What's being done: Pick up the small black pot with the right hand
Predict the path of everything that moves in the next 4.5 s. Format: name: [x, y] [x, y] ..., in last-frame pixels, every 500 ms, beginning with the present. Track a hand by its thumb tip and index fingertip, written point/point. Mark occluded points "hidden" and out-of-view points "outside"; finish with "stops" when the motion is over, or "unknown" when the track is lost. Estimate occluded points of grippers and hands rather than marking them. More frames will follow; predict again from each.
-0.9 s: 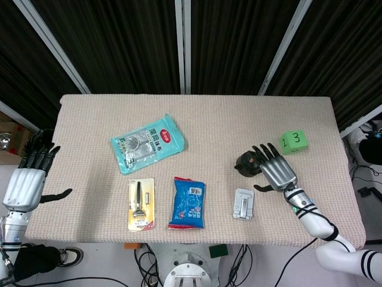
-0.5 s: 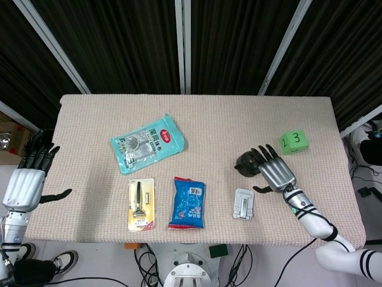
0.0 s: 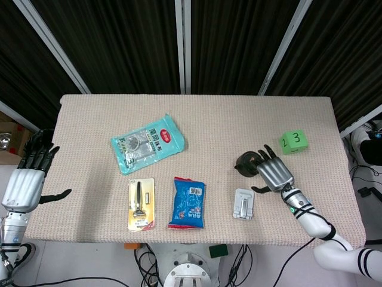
small black pot: [248, 164] [248, 164] [248, 164] [248, 164] [249, 165] [251, 172] [252, 174] [252, 175] [252, 172] [252, 168]
right robot hand: [252, 188]/[251, 161] [252, 188]/[253, 166] [249, 189]/[251, 167] [250, 189]/[256, 176] [249, 188]/[259, 180] [244, 179]/[259, 176] [239, 175]/[257, 172] [238, 171]/[258, 171] [239, 163]/[258, 168] [239, 160]/[257, 166]

